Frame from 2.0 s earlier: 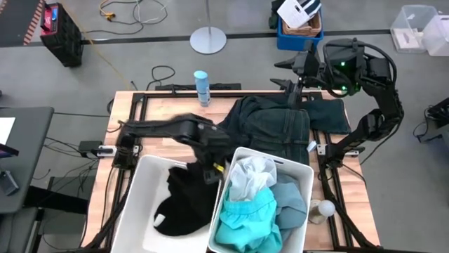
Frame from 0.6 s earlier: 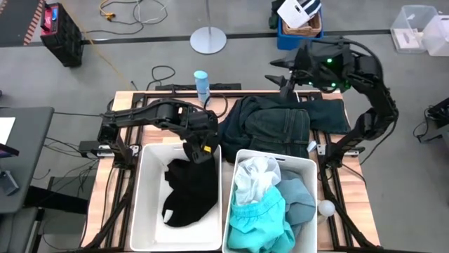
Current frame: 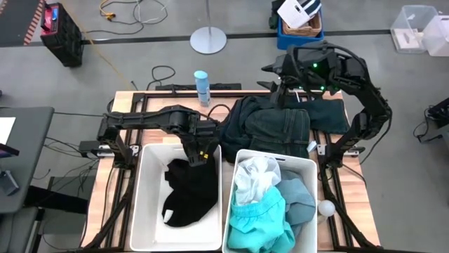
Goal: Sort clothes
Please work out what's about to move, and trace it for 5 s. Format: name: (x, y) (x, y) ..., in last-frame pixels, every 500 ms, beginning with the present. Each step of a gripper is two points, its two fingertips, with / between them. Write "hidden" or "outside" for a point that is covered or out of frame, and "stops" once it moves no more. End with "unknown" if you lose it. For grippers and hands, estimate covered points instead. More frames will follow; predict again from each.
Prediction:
black garment: (192, 188) (192, 189) (192, 167) (179, 178) (174, 195) (179, 198) stops
robot's left gripper: (197, 143)/(198, 150) (197, 143)/(197, 144) (192, 129)/(192, 129) (145, 165)/(145, 165) (163, 163)/(163, 169) (192, 136)/(196, 146) (229, 113)/(235, 118) (232, 107)/(239, 108) (228, 118)/(235, 120) (223, 126)/(230, 128) (228, 127)/(235, 129)
robot's right gripper: (257, 84)/(261, 70) (257, 82)/(262, 69) (258, 78)/(263, 66) (260, 73)/(266, 60) (263, 69)/(269, 57) (273, 85)/(279, 77) (268, 93)/(274, 87) (267, 109)/(272, 101) (259, 130)/(264, 120) (257, 143)/(261, 132) (259, 146)/(262, 134)

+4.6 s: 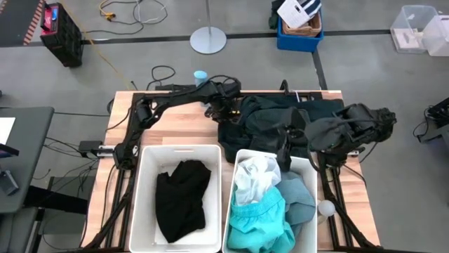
dark jeans: (276, 126) (276, 126) (276, 126) (277, 126) (282, 124) (266, 111) (222, 107) (194, 126) (199, 167) (199, 172) (197, 173)
robot's left gripper: (226, 125)/(233, 128) (229, 127)/(236, 130) (230, 128)/(235, 131) (226, 138)/(227, 139) (249, 113)/(249, 113) (246, 77)/(246, 77) (176, 41)/(176, 41) (122, 151)/(122, 151) (156, 227)/(156, 227) (160, 213)/(160, 220) (162, 220)/(164, 231)
robot's right gripper: (257, 144)/(261, 132) (258, 146)/(262, 134) (259, 147)/(263, 135) (259, 148)/(263, 135) (259, 148)/(263, 135) (257, 143)/(260, 130) (253, 125)/(258, 113) (253, 119)/(258, 107) (252, 108)/(258, 97) (250, 107)/(256, 95) (250, 112)/(253, 99)

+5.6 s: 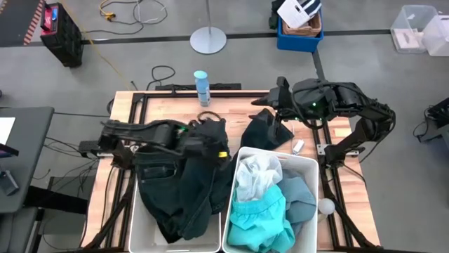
robot's left gripper: (219, 136)/(226, 143) (203, 151)/(212, 162) (199, 170)/(202, 174) (191, 189)/(191, 190) (181, 201)/(185, 204) (201, 174)/(209, 180) (186, 142)/(190, 150) (177, 138)/(181, 148) (176, 136)/(180, 146) (177, 130)/(181, 140) (180, 134)/(185, 144)
robot's right gripper: (249, 117)/(252, 104) (249, 121)/(252, 108) (249, 120)/(252, 106) (249, 120)/(252, 106) (249, 122)/(251, 109) (240, 146)/(241, 134) (215, 153)/(218, 144) (200, 157)/(203, 150) (188, 169)/(188, 169) (195, 189)/(195, 184) (203, 173)/(199, 158)

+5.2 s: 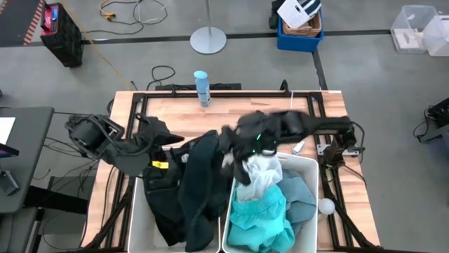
robot's left gripper: (185, 138)/(190, 148) (193, 145)/(197, 155) (198, 168)/(201, 180) (186, 175)/(189, 186) (204, 174)/(204, 187) (204, 179)/(204, 189) (209, 181)/(209, 182) (179, 176)/(179, 177) (169, 190)/(171, 203) (184, 173)/(185, 189) (194, 161)/(194, 162)
robot's right gripper: (213, 178)/(210, 163) (207, 206)/(199, 192) (204, 198)/(198, 184) (211, 197)/(203, 184) (223, 174)/(214, 160) (232, 162)/(222, 146) (231, 163)/(222, 146) (230, 161)/(221, 144) (228, 155)/(220, 139) stops

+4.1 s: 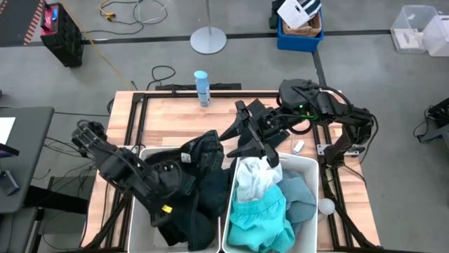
robot's left gripper: (172, 194)/(174, 209) (185, 163)/(188, 178) (193, 162)/(193, 163) (196, 173)/(196, 173) (182, 184)/(182, 184) (183, 187)/(183, 187) (187, 160)/(190, 165) (195, 149)/(196, 155) (195, 149)/(196, 156) (195, 145)/(197, 152) (201, 137)/(204, 142)
robot's right gripper: (228, 155)/(220, 139) (228, 155)/(220, 139) (228, 155)/(220, 139) (229, 157)/(221, 142) (229, 157)/(221, 142) (229, 157)/(221, 142) (230, 159)/(224, 144) (240, 123)/(248, 115) (256, 117)/(263, 108) (282, 107)/(290, 104) (276, 127)/(285, 124)

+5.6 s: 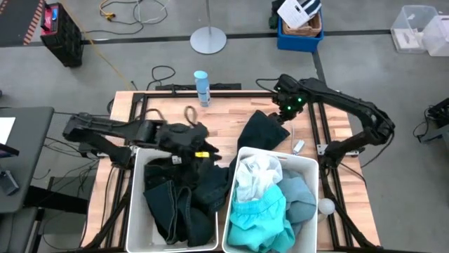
dark jeans: (195, 186) (195, 186) (195, 186) (192, 188) (190, 189) (194, 186) (191, 179) (188, 183) (185, 185) stops
robot's left gripper: (219, 150)/(222, 157) (224, 158)/(225, 167) (223, 169)/(223, 177) (216, 173)/(216, 180) (214, 172)/(214, 172) (222, 160)/(222, 160) (184, 164)/(184, 164) (161, 197)/(161, 197) (166, 212)/(166, 212) (169, 200)/(170, 206) (179, 168)/(182, 179)
robot's right gripper: (271, 127)/(279, 124) (276, 122)/(282, 118) (277, 126)/(283, 121) (275, 125)/(280, 120) (274, 123)/(280, 117) (273, 122)/(279, 117) (267, 123)/(272, 117) (263, 126)/(267, 119) (256, 134)/(258, 126) (255, 141)/(256, 132) (243, 145)/(245, 136)

